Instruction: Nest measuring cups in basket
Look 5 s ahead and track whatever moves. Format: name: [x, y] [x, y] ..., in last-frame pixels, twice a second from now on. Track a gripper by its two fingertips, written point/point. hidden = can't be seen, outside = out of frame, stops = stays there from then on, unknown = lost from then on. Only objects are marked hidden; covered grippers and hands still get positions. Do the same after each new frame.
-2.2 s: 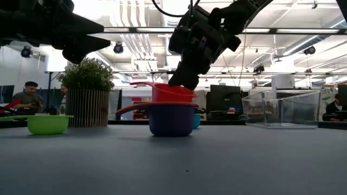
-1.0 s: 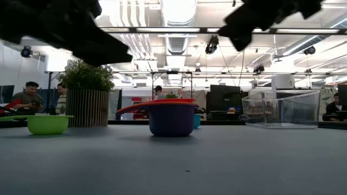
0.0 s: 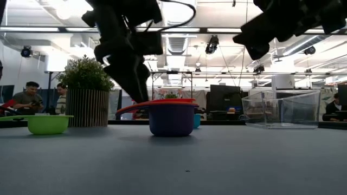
robot's left gripper: [146, 105]/[139, 103] [142, 116]/[135, 116] [137, 116]/[133, 115] [128, 109]/[121, 105] [130, 64]/[123, 54] [128, 23]/[117, 6] [125, 21]/[114, 4] [124, 24]/[113, 8] [125, 28]/[114, 12] [129, 33]/[118, 18] [131, 35]/[121, 20]
robot's right gripper: [240, 28]/[234, 35] [240, 29]/[234, 36] [240, 29]/[234, 36] [239, 30]/[234, 37] [238, 31]/[233, 38] [226, 51]/[227, 55] [206, 75]/[208, 75] [199, 94]/[200, 92] [195, 101]/[194, 99] [195, 111]/[194, 109] [195, 108]/[195, 108]

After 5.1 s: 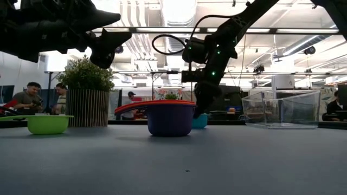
teal measuring cup: [196, 120] [180, 89] [168, 70] [167, 83] [168, 96] [168, 103] [168, 109] stops
robot's left gripper: [131, 35]/[121, 20] [126, 37]/[116, 22] [114, 35]/[105, 20] [116, 39]/[107, 25] [116, 40]/[107, 26] [116, 40]/[107, 26] [116, 43]/[107, 28] [120, 55]/[115, 42] [94, 69]/[93, 60] [72, 78]/[68, 73] [55, 98]/[49, 93]
robot's right gripper: [196, 108]/[196, 108] [181, 74]/[181, 74] [172, 58]/[172, 58] [168, 71]/[168, 71] [168, 87]/[169, 88] [156, 71]/[159, 75] [144, 43]/[146, 49] [184, 37]/[183, 42] [218, 4]/[214, 11] [221, 2]/[217, 9] [222, 1]/[217, 8]

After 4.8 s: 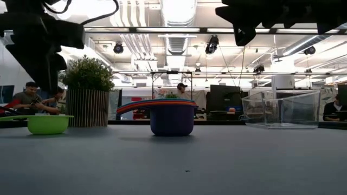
green measuring cup: [44, 123] [44, 123] [44, 123] [44, 123] [44, 123] [44, 123] [54, 113] [81, 87] [113, 55] [146, 53] [164, 47]
robot's left gripper: [54, 96]/[48, 91] [45, 100]/[36, 98] [39, 100]/[29, 97] [37, 102]/[27, 99] [23, 119]/[12, 117] [22, 127]/[12, 128] [20, 128]/[15, 129] [62, 89]/[58, 86] [92, 73]/[87, 70] [123, 70]/[118, 69] [143, 66]/[140, 64]
robot's right gripper: [222, 1]/[217, 8] [222, 5]/[218, 12] [222, 8]/[218, 15] [222, 9]/[218, 16] [222, 10]/[218, 16] [222, 10]/[218, 16] [222, 10]/[218, 16] [222, 10]/[218, 16] [222, 10]/[218, 16] [222, 7]/[218, 14] [222, 6]/[218, 13]

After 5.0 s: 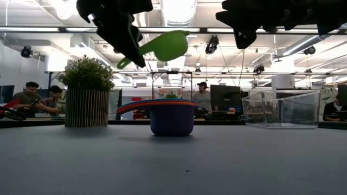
green measuring cup: [164, 47] [167, 74] [169, 81] [169, 82] [168, 97] [168, 107] stops
robot's left gripper: [143, 66]/[140, 64] [144, 89]/[140, 88] [147, 94]/[145, 94] [147, 96]/[145, 95] [147, 96]/[144, 95] [138, 98]/[134, 97] [112, 83]/[107, 79] [45, 78]/[25, 69] outside outside outside
robot's right gripper: [222, 6]/[218, 13] [222, 6]/[218, 13] [222, 6]/[218, 13] [222, 6]/[218, 13] [222, 7]/[218, 14] [222, 9]/[218, 16] [223, 13]/[219, 19] outside/[239, 3] outside stops

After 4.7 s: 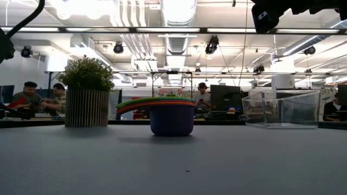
blue measuring cup: hidden hidden [10, 115] [102, 84] [152, 87] [167, 99] [168, 103] stops
robot's left gripper: outside outside outside [115, 76]/[115, 76] [159, 83]/[159, 83] [163, 99]/[163, 99] [156, 96]/[156, 91] [147, 86]/[148, 80] [146, 99]/[152, 90] [145, 101]/[155, 91] [144, 105]/[154, 98]
robot's right gripper: outside outside outside outside outside/[248, 0] outside/[248, 1] outside/[247, 2] stops

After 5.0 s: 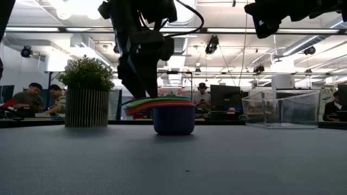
purple measuring cup: [172, 119] [171, 118] [173, 119] [173, 119] [173, 119] [180, 119] [169, 116] [159, 118] [156, 117] [160, 110] [159, 111]
orange measuring cup: [171, 116] [169, 115] [172, 116] [172, 116] [172, 116] [179, 116] [168, 113] [159, 114] [156, 114] [159, 109] [158, 111]
red measuring cup: [170, 113] [167, 113] [172, 114] [172, 114] [172, 114] [178, 113] [168, 110] [159, 110] stops
teal measuring cup: [170, 109] [165, 111] [171, 111] [171, 111] [171, 111] [178, 110] [168, 106] [159, 106] [156, 107] stops
green measuring cup: [169, 106] [163, 108] [171, 107] [171, 107] [171, 107] [177, 107] [168, 102] [159, 102] [156, 103] [157, 105] [158, 108]
blue measuring cup: [169, 103] [160, 103] [170, 103] [170, 103] [170, 103] [176, 103] [168, 98] [159, 96] [157, 97] [157, 101] [158, 105]
robot's left gripper: [144, 105]/[154, 98] [142, 113]/[152, 108] [151, 102]/[166, 88] [151, 101]/[169, 90] [150, 113]/[170, 106] [152, 116]/[163, 113] [135, 113]/[135, 110] [115, 103]/[110, 99] [114, 121]/[110, 118] [134, 90]/[131, 86] [124, 105]/[123, 103]
robot's right gripper: outside/[247, 5] outside/[247, 5] outside/[247, 5] [251, 2]/[244, 9] [251, 2]/[244, 9] [250, 2]/[244, 9] [251, 3]/[244, 9] [251, 4]/[245, 10] [251, 5]/[245, 11] stops

